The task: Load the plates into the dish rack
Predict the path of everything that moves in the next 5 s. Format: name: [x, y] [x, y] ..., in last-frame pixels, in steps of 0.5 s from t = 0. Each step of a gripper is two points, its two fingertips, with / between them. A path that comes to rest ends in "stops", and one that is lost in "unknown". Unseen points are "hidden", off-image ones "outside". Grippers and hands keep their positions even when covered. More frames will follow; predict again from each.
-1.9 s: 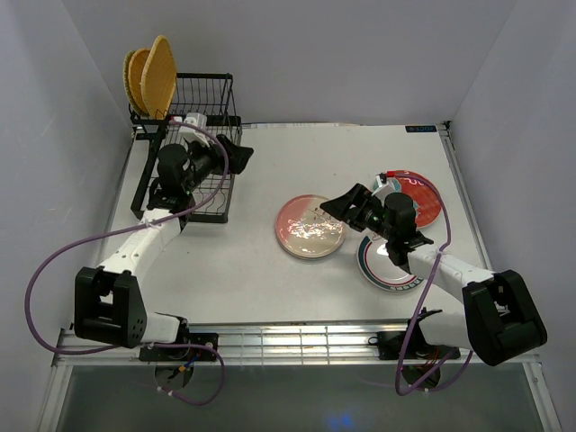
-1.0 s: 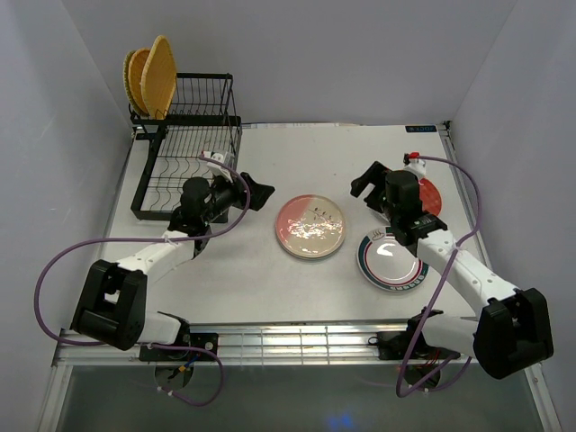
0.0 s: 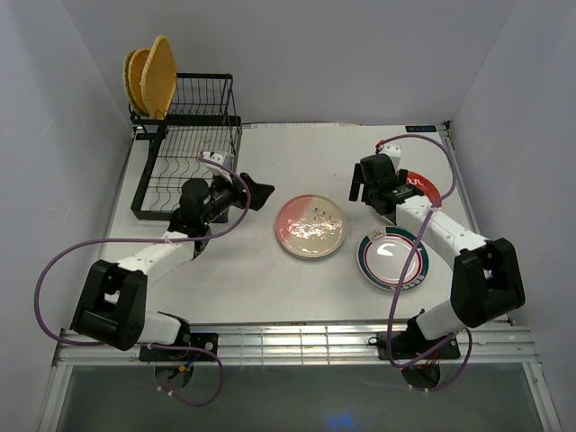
red plate with teal flower: [406, 199] [406, 199] [406, 199] [406, 199] [406, 199] [403, 196] [400, 192] [398, 200] [394, 201] [378, 197] [357, 197]
robot's left gripper: [253, 179]/[273, 187] [253, 180]/[273, 187] [252, 178]/[273, 186] [252, 178]/[272, 185] [252, 178]/[272, 185] [252, 178]/[272, 185] [252, 179]/[272, 186] [255, 182]/[274, 185] [259, 186]/[275, 185] [273, 200]/[288, 198] [278, 204]/[293, 203]
robot's right gripper: [359, 192]/[388, 196] [390, 190]/[417, 204] [422, 198]/[443, 218] [417, 207]/[432, 228] [415, 209]/[426, 231] [414, 208]/[419, 221] [414, 214]/[414, 215] [414, 220]/[414, 220] [412, 218]/[413, 219] [399, 215]/[399, 216] [379, 213]/[379, 214]

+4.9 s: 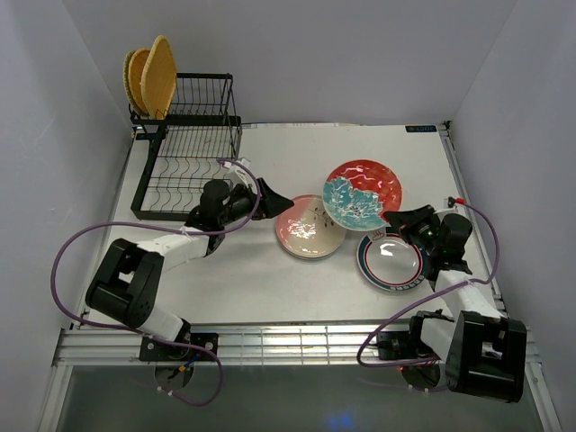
red plate with teal flower: [362, 195] [332, 204] [323, 206] [316, 207] [309, 212] [308, 211] [307, 210] [300, 209] [294, 207] [283, 191] [264, 147]
robot's left gripper: [278, 203]/[293, 203] [279, 205]/[294, 205] [281, 204]/[295, 205] [283, 203]/[296, 206] [284, 203]/[296, 207] [285, 203]/[291, 205] [285, 203]/[286, 203] [284, 202]/[285, 203] [279, 202]/[280, 202] [261, 186]/[262, 186] [242, 137]/[244, 137]
robot's right gripper: [385, 212]/[385, 213] [359, 215]/[359, 215] [351, 215]/[351, 215] [345, 213]/[345, 214] [339, 217]/[340, 217] [338, 216]/[339, 216] [338, 214]/[339, 214] [335, 212]/[340, 213] [331, 208]/[342, 211] [334, 201]/[346, 202] [333, 202]/[345, 204]

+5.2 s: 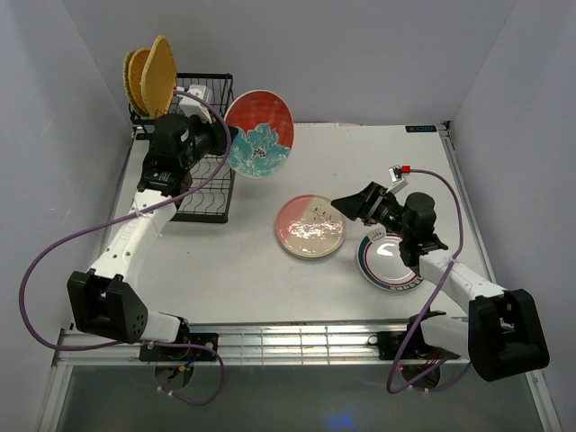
red plate with teal flower: [258, 134] [234, 103] [204, 75] [183, 66] [167, 69] [163, 72] [165, 74] [167, 75] [156, 61] [157, 65] [164, 77]
robot's left gripper: [233, 127]/[236, 128] [208, 97]/[211, 97] [178, 68]/[181, 69] [168, 60]/[171, 61] [150, 65]/[153, 65] [146, 66]/[149, 66] [149, 67]/[151, 67] [150, 68]/[153, 69] [140, 55]/[143, 55] [141, 59]/[144, 59] [150, 71]/[153, 72]

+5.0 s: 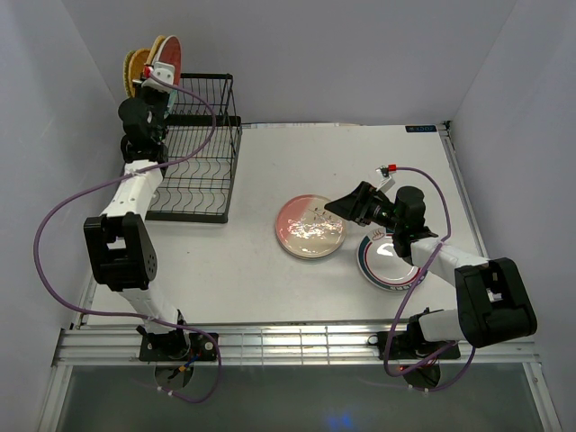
robot's left gripper: [150, 71]/[153, 72] [148, 71]/[151, 72] [152, 73]/[155, 74] [144, 66]/[153, 67] [133, 54]/[152, 57] [112, 36]/[146, 38] [102, 27]/[141, 29] [137, 45]/[179, 51] [216, 122]/[244, 130] [256, 171]/[278, 180] [263, 186]/[283, 195]
robot's right gripper: [325, 205]/[336, 209] [325, 206]/[335, 210] [325, 206]/[335, 210] [324, 206]/[335, 211] [324, 207]/[335, 211] [324, 207]/[335, 212] [324, 207]/[335, 212] [324, 207]/[335, 212] [328, 202]/[342, 209] [346, 194]/[367, 204] [369, 218]/[393, 235]

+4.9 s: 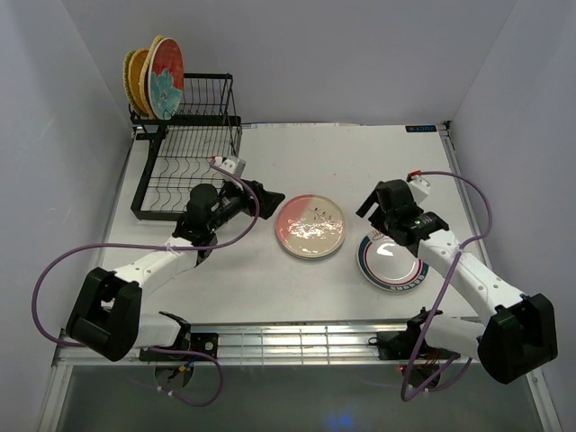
white plate with green and red rim: [392, 258] [392, 258] [392, 258] [392, 258] [395, 254] [394, 247] [390, 241] [387, 235] stops
robot's right gripper: [362, 210]/[386, 226] [370, 229]/[394, 245] [360, 224]/[384, 240] [367, 231]/[376, 237] [369, 231]/[372, 232] [363, 212]/[364, 213] [356, 188]/[357, 188] [347, 208]/[372, 209] [345, 231]/[374, 225] [354, 250]/[377, 241] [360, 248]/[371, 242]

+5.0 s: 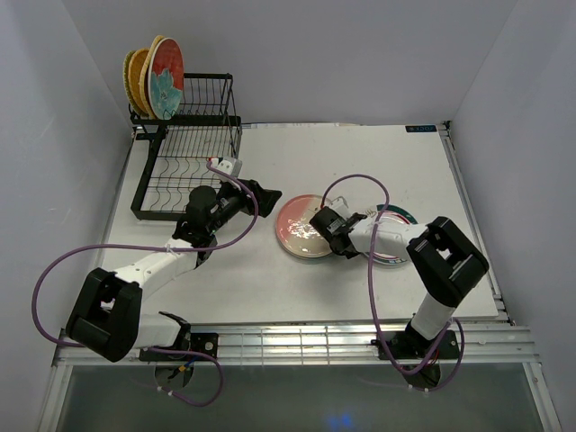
white plate with green and red rim: [385, 234] [388, 234] [370, 229] [345, 226] [321, 227] [301, 232] [302, 231] [305, 229] [305, 230] [301, 224] [294, 214]
robot's left gripper: [259, 183]/[281, 192] [259, 183]/[281, 192] [263, 188]/[283, 193] [274, 202]/[290, 200] [282, 213]/[296, 209] [286, 215]/[297, 212] [288, 214]/[295, 212] [291, 212]/[292, 212] [292, 215]/[293, 215] [287, 208]/[288, 208] [278, 199]/[279, 200]
robot's right gripper: [360, 248]/[371, 242] [362, 242]/[363, 242] [347, 240]/[347, 239] [326, 242]/[326, 242] [308, 250]/[308, 249] [292, 259]/[292, 259] [292, 261]/[292, 260] [293, 259]/[293, 258] [289, 265]/[295, 251] [283, 267]/[298, 243] [301, 254]/[328, 231]

